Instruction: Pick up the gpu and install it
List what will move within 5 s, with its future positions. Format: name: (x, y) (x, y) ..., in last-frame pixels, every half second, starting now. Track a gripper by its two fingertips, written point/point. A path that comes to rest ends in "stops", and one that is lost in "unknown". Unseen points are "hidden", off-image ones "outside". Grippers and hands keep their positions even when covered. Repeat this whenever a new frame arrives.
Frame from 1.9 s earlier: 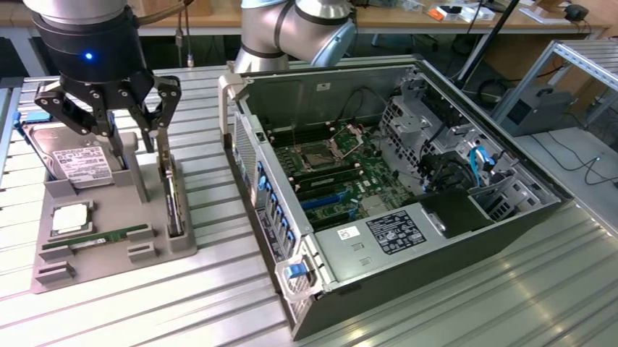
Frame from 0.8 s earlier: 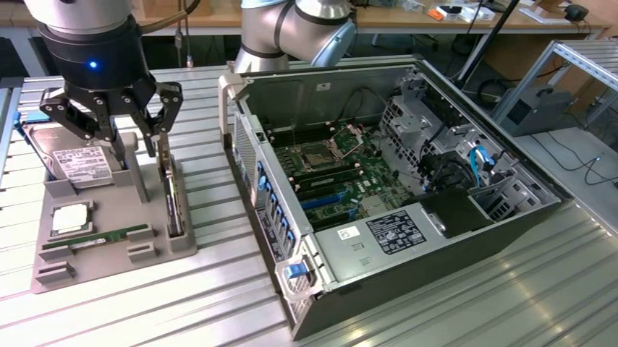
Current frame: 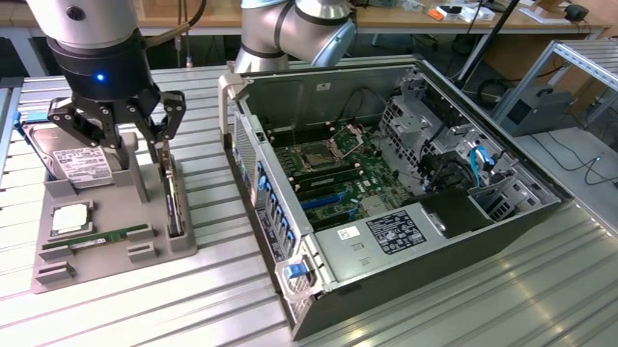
gripper: (153, 157)/(126, 160) (160, 162)/(134, 166) (169, 169)/(144, 172) (175, 174)/(150, 177) (179, 180)/(155, 184) (182, 185)/(159, 188) stops

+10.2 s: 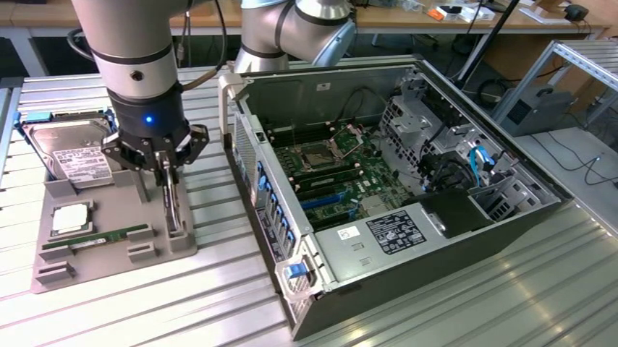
gripper: (175, 179)/(163, 181) (175, 178)/(163, 180) (174, 177)/(162, 178) (174, 176)/(162, 178) (174, 175)/(162, 177) (174, 174)/(162, 176) (174, 173)/(161, 175) (173, 172)/(161, 173) (173, 171)/(161, 172) stops

